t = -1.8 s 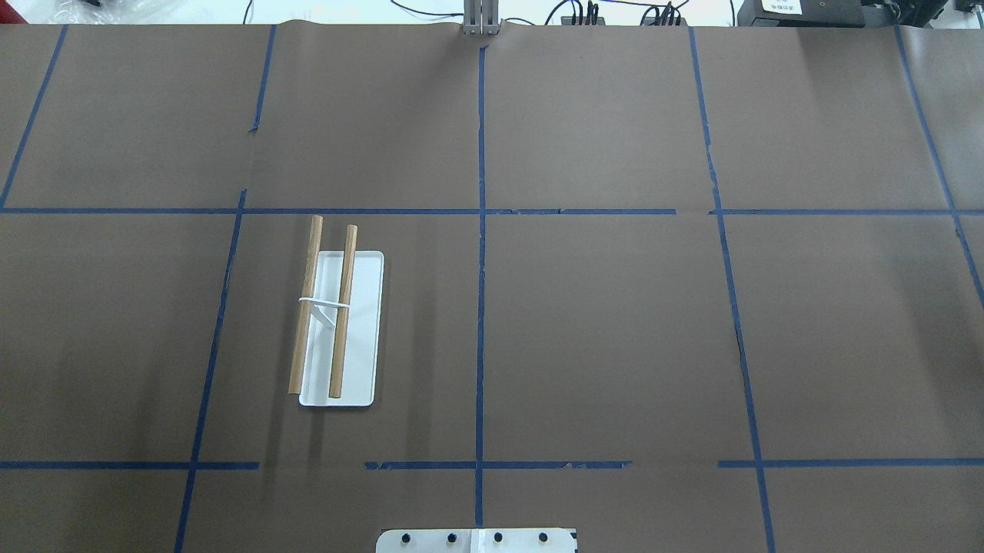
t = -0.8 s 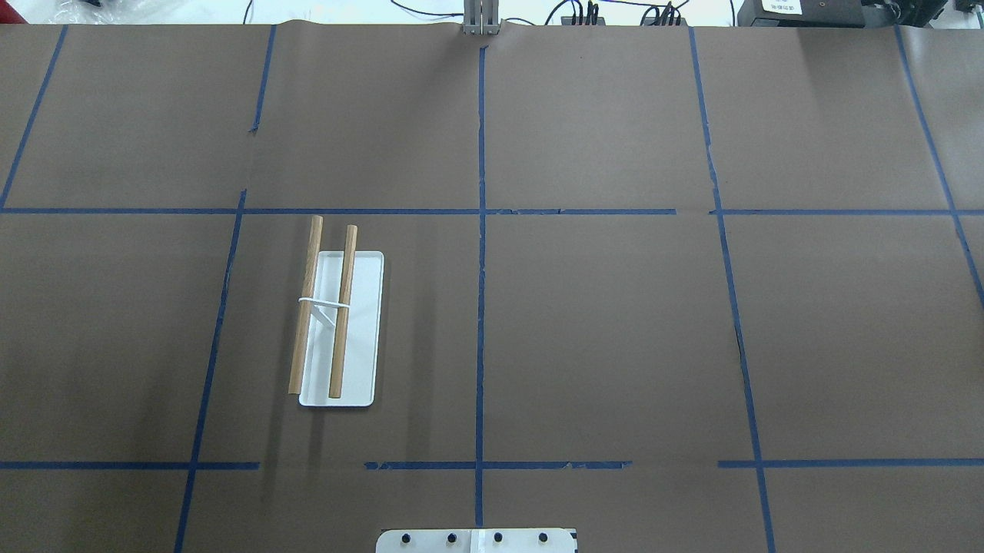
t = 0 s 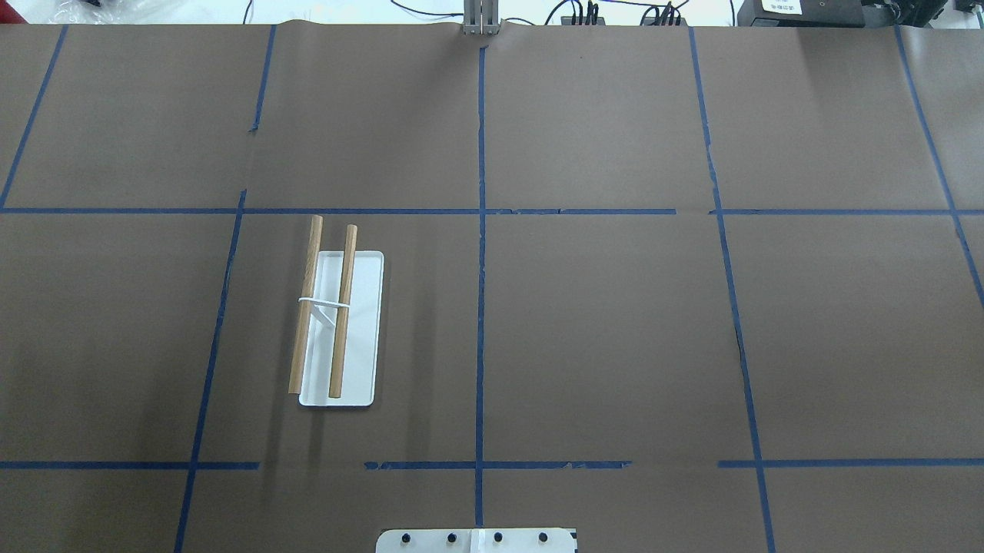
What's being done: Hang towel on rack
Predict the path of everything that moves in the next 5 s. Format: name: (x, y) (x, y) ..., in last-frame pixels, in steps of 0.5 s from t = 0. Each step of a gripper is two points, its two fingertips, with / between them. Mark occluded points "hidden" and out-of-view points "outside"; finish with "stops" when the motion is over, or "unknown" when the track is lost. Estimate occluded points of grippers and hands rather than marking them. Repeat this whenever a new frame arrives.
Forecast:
purple towel: hidden hidden (978, 170) (950, 73) (816, 50) (678, 85) (562, 139) (491, 190) (471, 204) (465, 207) (461, 211)
robot's left gripper: outside outside outside outside outside/(32, 67) (121, 75)/(152, 37) (281, 124)/(310, 73) (385, 159)/(422, 113) (422, 176)/(462, 136) (440, 187)/(480, 149) (447, 189)/(486, 153)
robot's right gripper: outside outside outside (975, 67)/(982, 64) (819, 31)/(826, 29) (678, 79)/(685, 77) (569, 152)/(576, 148) (500, 210)/(507, 206) (481, 225)/(488, 220) (476, 224)/(484, 220) (473, 229)/(480, 225)

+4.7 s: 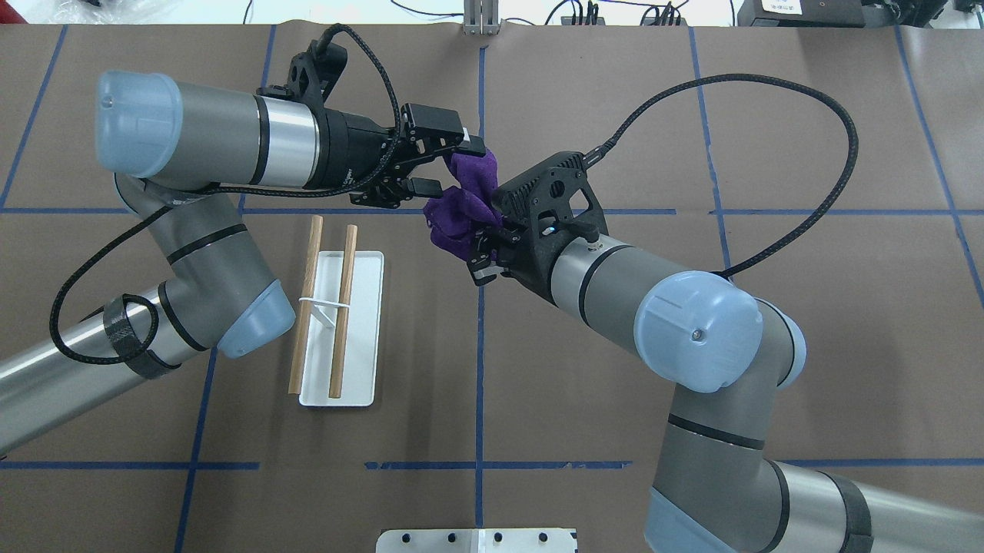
purple towel: (464, 207) (460, 212) (460, 215) (460, 215) (460, 220) (469, 220) (468, 217) (474, 210) (463, 242) (440, 277) (355, 299)
robot's left gripper: (442, 187)/(482, 150) (452, 190)/(489, 156) (461, 196)/(494, 166) (482, 183)/(483, 183) (484, 182)/(485, 181) (479, 169)/(480, 168) (480, 154)/(481, 153) (487, 133)/(488, 132) (488, 148)/(489, 147) (426, 199)/(427, 198) (310, 238)/(312, 236)
robot's right gripper: (476, 225)/(483, 220) (472, 230)/(479, 226) (471, 231)/(478, 226) (469, 232)/(477, 227) (461, 250)/(488, 234) (496, 297)/(556, 256) (615, 324)/(672, 281) (751, 278)/(806, 245) (872, 226)/(930, 193) (940, 204)/outside (946, 205)/outside

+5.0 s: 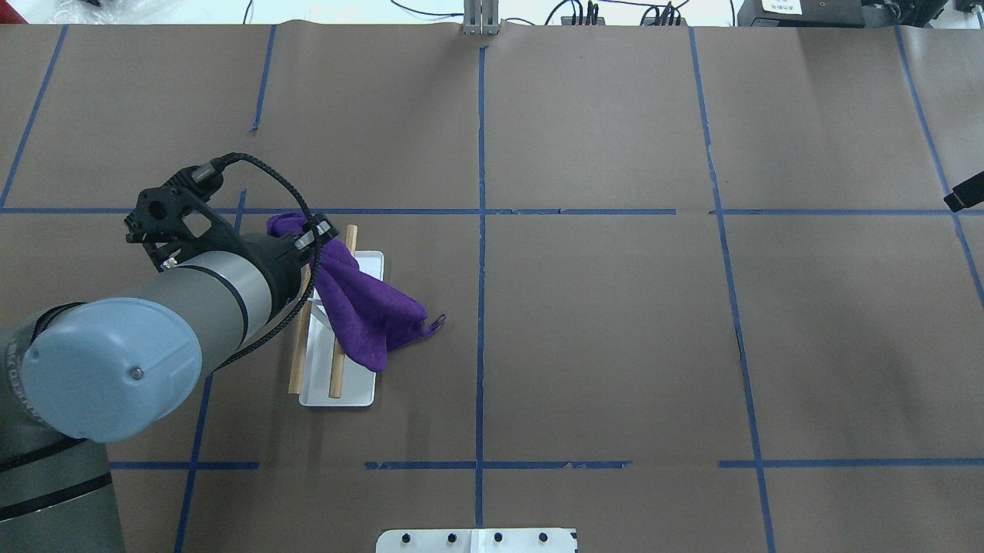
purple towel: (358, 300) (316, 295) (308, 289) (321, 290) (332, 292) stops
robot's left gripper: (319, 235)/(320, 234) (212, 258)/(214, 257) (203, 263)/(205, 262) (232, 256)/(234, 255) (215, 261)/(261, 248) (159, 203)/(232, 195) (79, 149)/(157, 160) outside/(15, 130) outside outside outside
robot's right gripper: (946, 205)/outside (946, 204)/outside (946, 204)/outside (945, 205)/outside (948, 208)/outside (982, 208)/outside outside outside outside outside outside

